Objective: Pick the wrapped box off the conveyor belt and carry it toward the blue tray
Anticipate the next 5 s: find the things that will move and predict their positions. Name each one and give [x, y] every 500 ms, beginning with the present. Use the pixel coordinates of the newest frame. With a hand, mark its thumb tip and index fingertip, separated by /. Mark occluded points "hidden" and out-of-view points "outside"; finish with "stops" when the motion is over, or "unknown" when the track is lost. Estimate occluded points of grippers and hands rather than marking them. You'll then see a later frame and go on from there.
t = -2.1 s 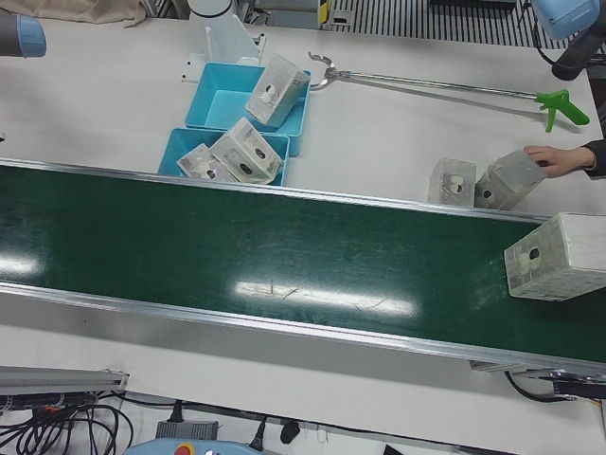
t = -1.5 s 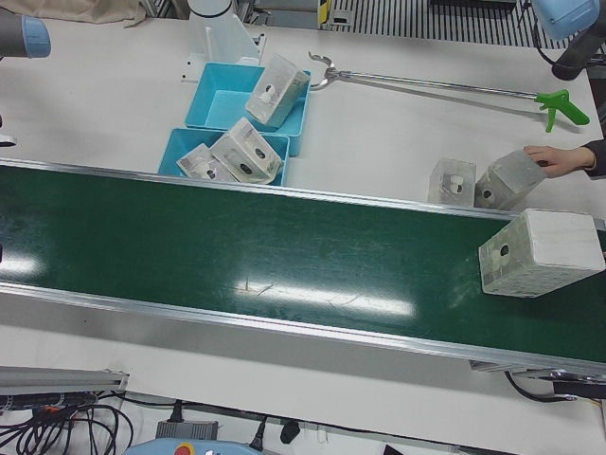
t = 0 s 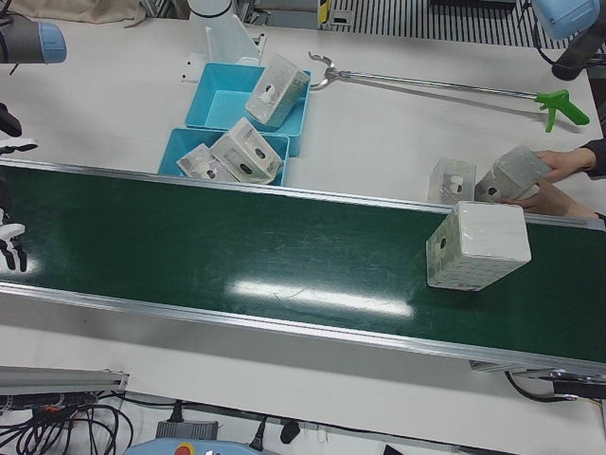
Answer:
large white wrapped box: [476, 246] [458, 243] [441, 241] [420, 239] [396, 236] [377, 234] [357, 232] [337, 230] [316, 228] [295, 225] [275, 223]
translucent plastic box: [452, 185] [452, 185] [452, 185] [466, 186] [489, 188] hidden hidden hidden hidden hidden hidden
five-fingered robot hand: [38, 144]/[25, 228] [40, 147]/[26, 227] [43, 151]/[28, 225] [45, 155]/[28, 224] [46, 158]/[29, 225] [49, 156]/[31, 224] [52, 155]/[32, 223] [49, 154]/[29, 227] [44, 152]/[24, 231] [47, 149]/[31, 227] [50, 146]/[37, 222]
human hand on the right: [544, 178]/[528, 155] [521, 184]/[502, 157] [499, 191]/[475, 159] [497, 201]/[464, 175] [514, 210]/[471, 197] outside outside outside outside outside [558, 112]/[540, 118]

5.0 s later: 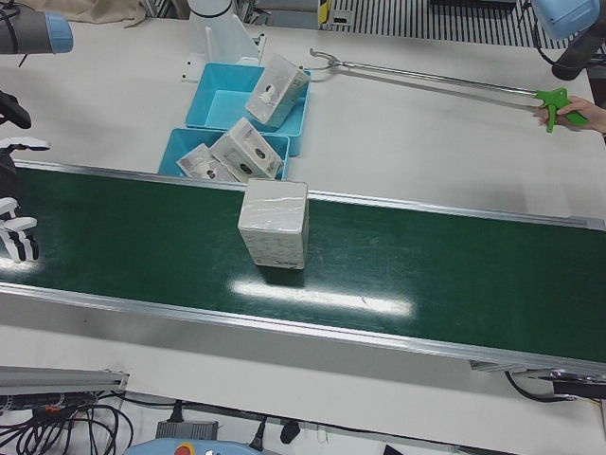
large white wrapped box: [275, 223] [256, 221] [238, 218] [221, 217] [204, 215] [188, 213] [171, 212] [151, 209] [130, 207] [112, 205] [95, 203]
five-fingered robot hand: [50, 146]/[37, 222] [47, 151]/[32, 221] [44, 156]/[27, 220] [46, 158]/[29, 220] [50, 158]/[33, 221] [55, 154]/[39, 223] [60, 147]/[45, 227] [64, 152]/[49, 231] [66, 155]/[51, 233] stops

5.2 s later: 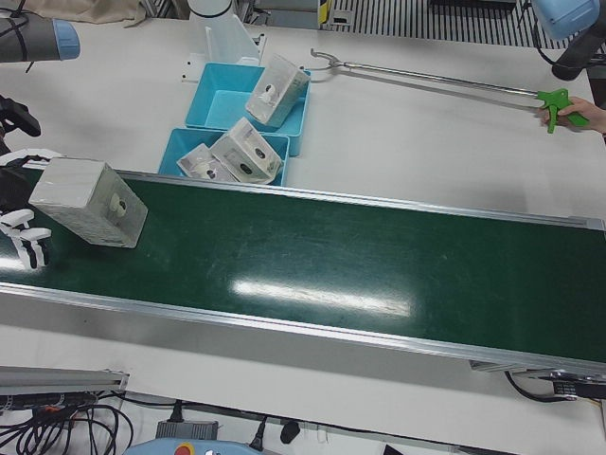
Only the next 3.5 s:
large white wrapped box: [89, 202] [76, 200] [62, 198] [54, 191] [73, 138] [106, 99] [149, 99] [183, 99]
five-fingered robot hand: [66, 157]/[51, 233] [66, 157]/[51, 232] [66, 157]/[51, 231] [44, 154]/[33, 200] [53, 96]/[39, 132] [84, 54]/[69, 90] [138, 56]/[128, 102] [181, 57]/[175, 112]

